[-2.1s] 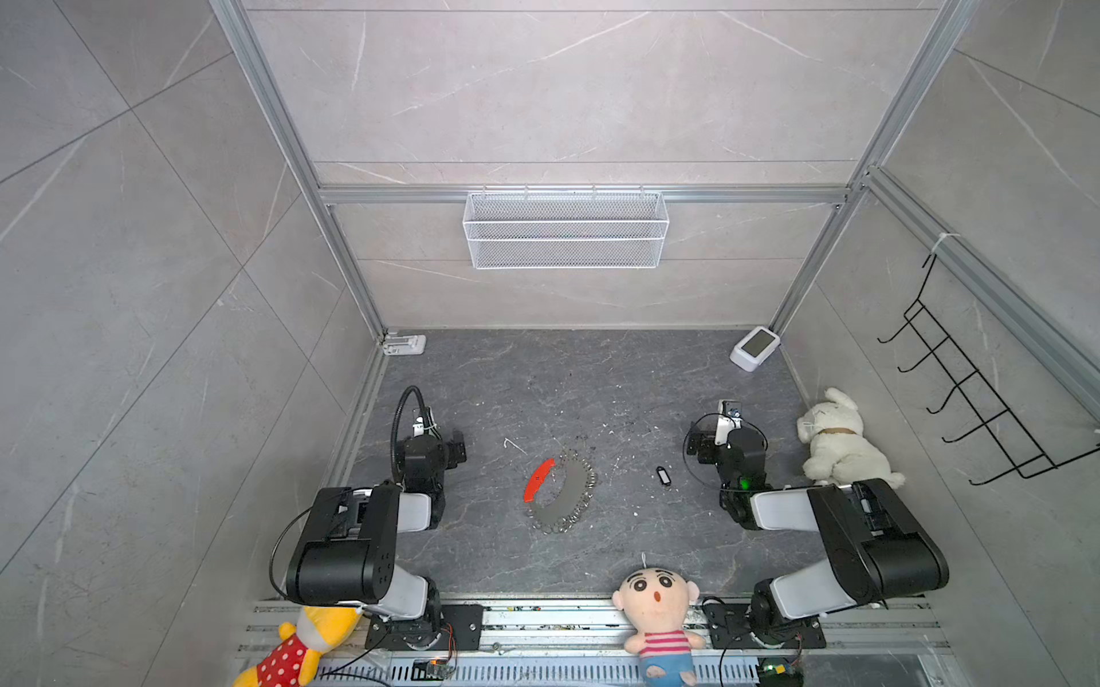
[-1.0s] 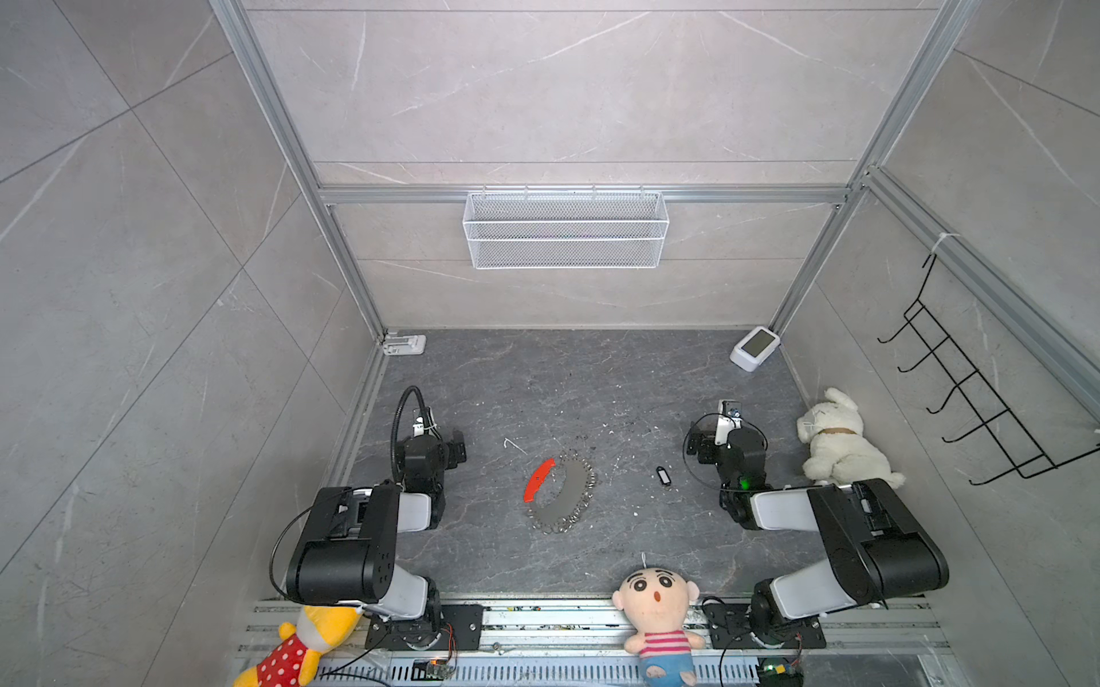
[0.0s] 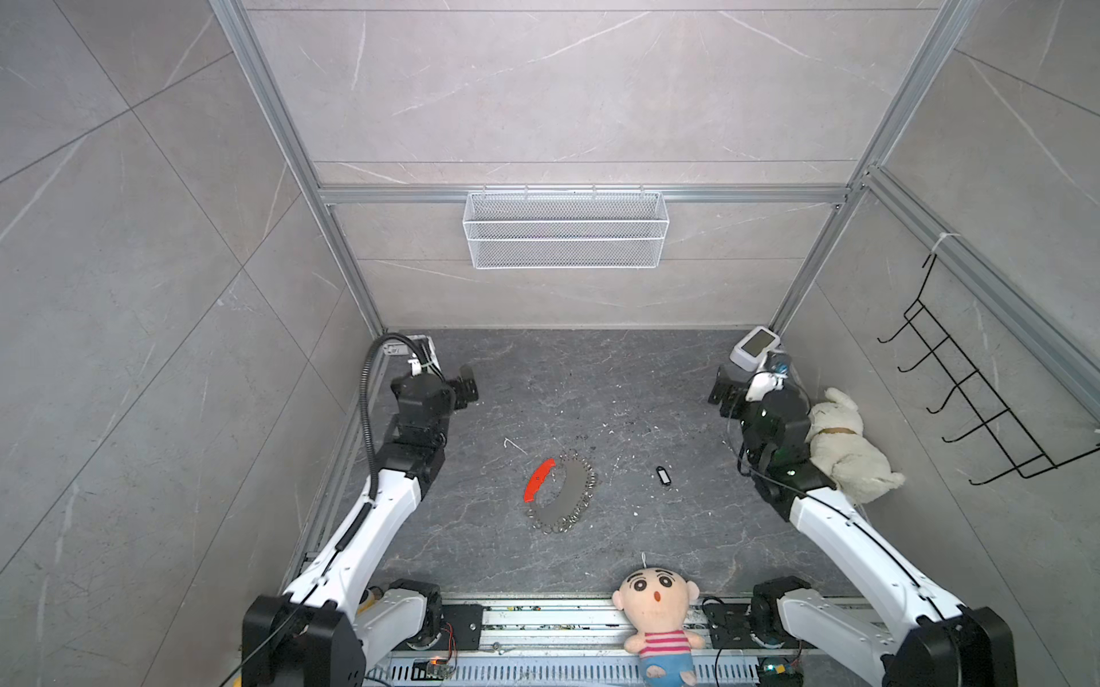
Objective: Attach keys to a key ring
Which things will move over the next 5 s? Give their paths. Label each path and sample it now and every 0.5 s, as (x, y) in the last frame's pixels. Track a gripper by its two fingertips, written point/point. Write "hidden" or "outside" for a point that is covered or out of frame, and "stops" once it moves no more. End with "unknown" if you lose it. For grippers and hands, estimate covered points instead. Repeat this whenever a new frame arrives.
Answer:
robot's left gripper: (416, 371)/(462, 363) (434, 405)/(473, 387) (529, 445)/(549, 445) (548, 448)/(559, 449) (559, 449)/(564, 449) (560, 451)/(565, 451) (561, 453)/(566, 454) stops
robot's right gripper: (723, 367)/(771, 376) (756, 382)/(799, 408) (700, 451)/(738, 467) (687, 463)/(715, 475) stops

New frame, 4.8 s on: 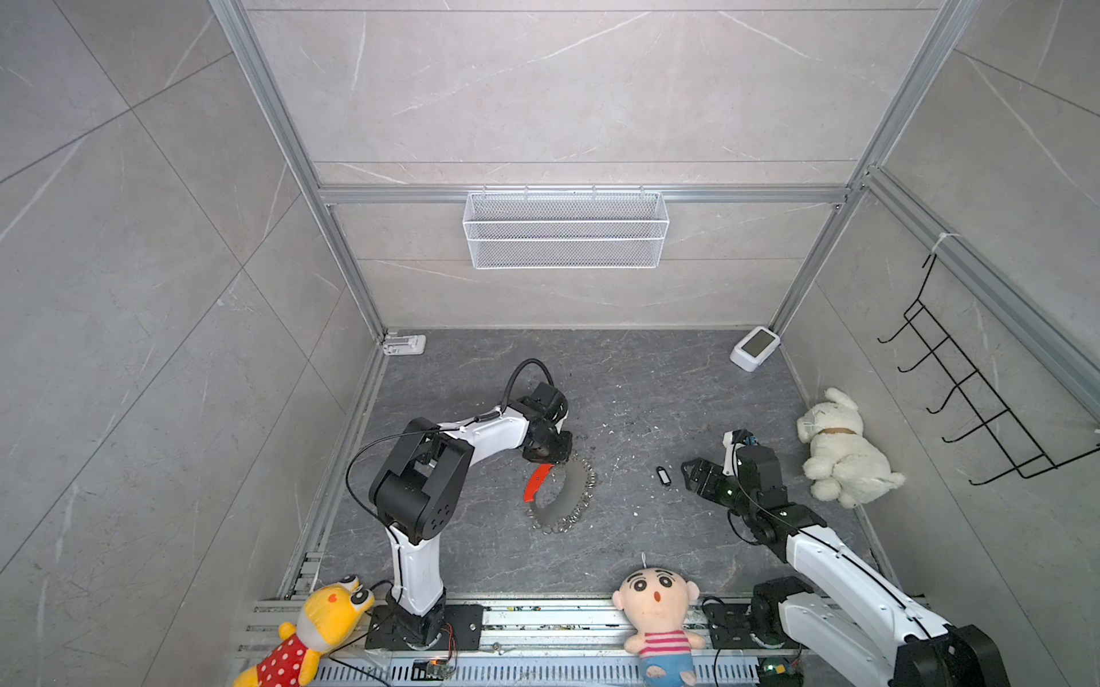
large metal key ring with red handle: (560, 491) (560, 491) (557, 497) (556, 469) (555, 435) (554, 432) (552, 440) (542, 440) stops
robot's left gripper: (563, 460)/(565, 460) (565, 461)/(565, 461) (561, 464)/(561, 464) (574, 447)/(574, 447) (565, 419)/(565, 419) (552, 442)/(552, 442) stops
robot's right gripper: (683, 466)/(710, 478) (683, 467)/(710, 478) (683, 467)/(710, 478) (683, 467)/(710, 478) (683, 468)/(709, 479) (680, 485)/(695, 493) (675, 482)/(686, 489) (668, 484)/(675, 489) (666, 483)/(672, 486) (668, 482)/(669, 482) (670, 468)/(670, 468)

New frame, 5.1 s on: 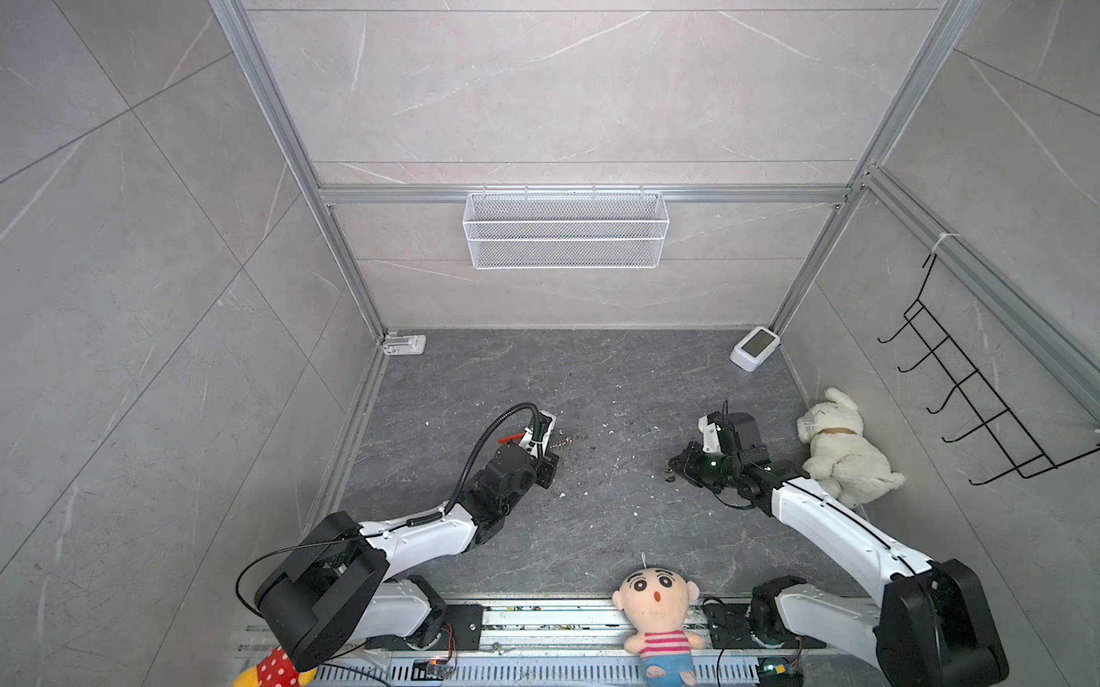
large metal key ring with red handle: (536, 447) (586, 451) (589, 454) (598, 448) (599, 444) (599, 440) (600, 438) (602, 440) (603, 444) (592, 440) (588, 444)
key with black tag: (670, 476) (654, 459) (660, 464) (645, 463) (634, 455) (624, 447) (617, 441) (617, 441) (633, 464) (660, 429) (662, 429)
robot's left gripper: (552, 437)/(552, 437) (597, 437)/(597, 437) (599, 435)/(599, 435) (608, 436)/(608, 436) (609, 444)/(609, 444) (604, 428)/(604, 428) (607, 428)/(607, 428) (610, 427)/(610, 427) (609, 425)/(609, 425) (593, 423)/(593, 423) (589, 429)/(589, 429)
robot's right gripper: (671, 463)/(671, 463) (660, 450)/(660, 450) (666, 452)/(666, 452) (647, 451)/(647, 451) (626, 438)/(626, 438) (622, 427)/(622, 427) (620, 428)/(621, 428) (618, 426)/(618, 426) (623, 422)/(624, 422) (661, 436)/(661, 436) (659, 425)/(664, 426)

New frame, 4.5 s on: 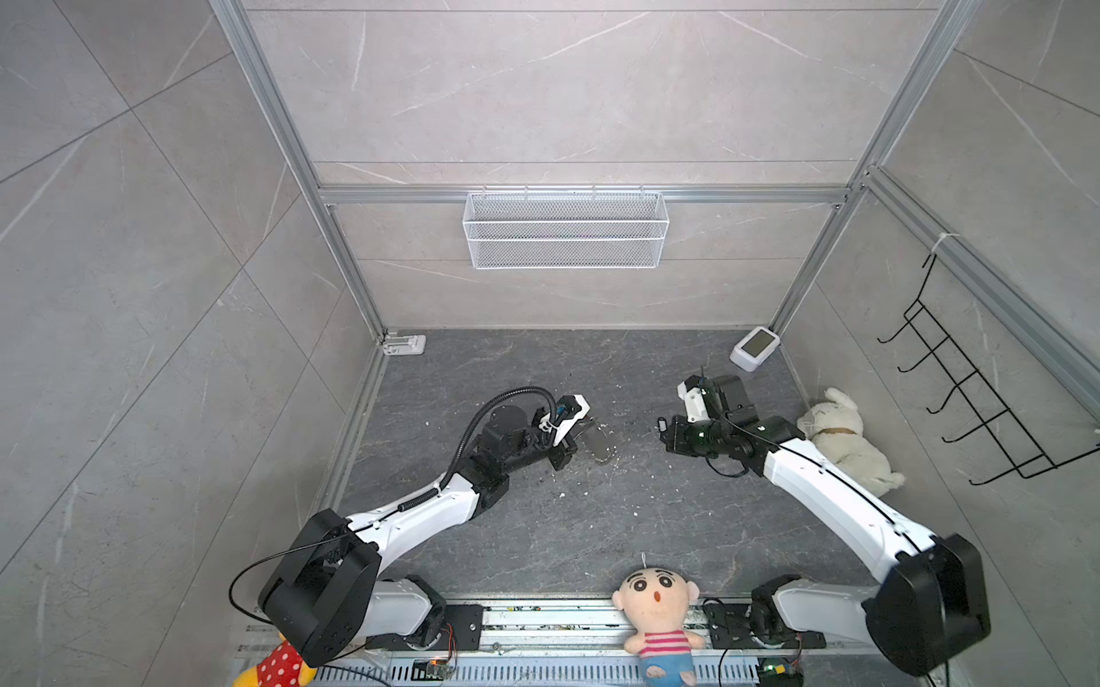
key with black tag: (662, 426) (662, 429) (662, 433) (664, 439) (668, 450) (664, 456) (660, 453) stops
robot's right gripper: (663, 438)/(663, 438) (658, 422)/(664, 423) (650, 422)/(661, 425) (651, 432)/(664, 436) (664, 437)/(679, 442) (652, 456)/(664, 463) (645, 457)/(654, 460) (657, 445)/(662, 446) stops

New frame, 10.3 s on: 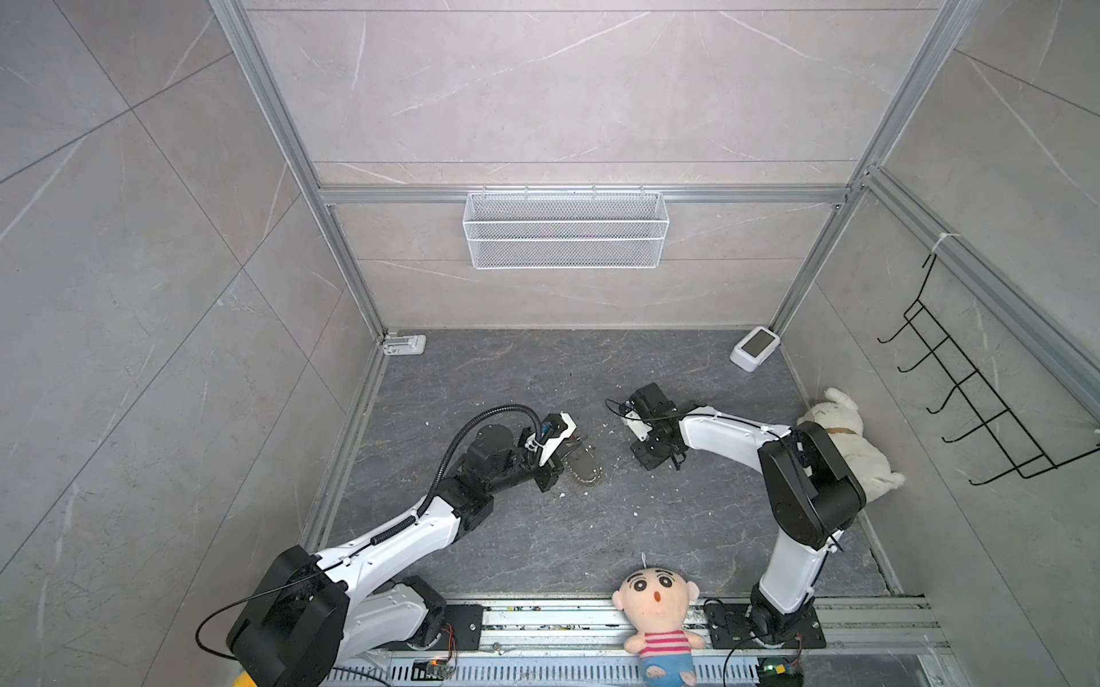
key with black tag: (639, 460) (639, 460) (638, 459) (634, 459) (632, 456) (631, 452) (629, 450) (628, 448) stops

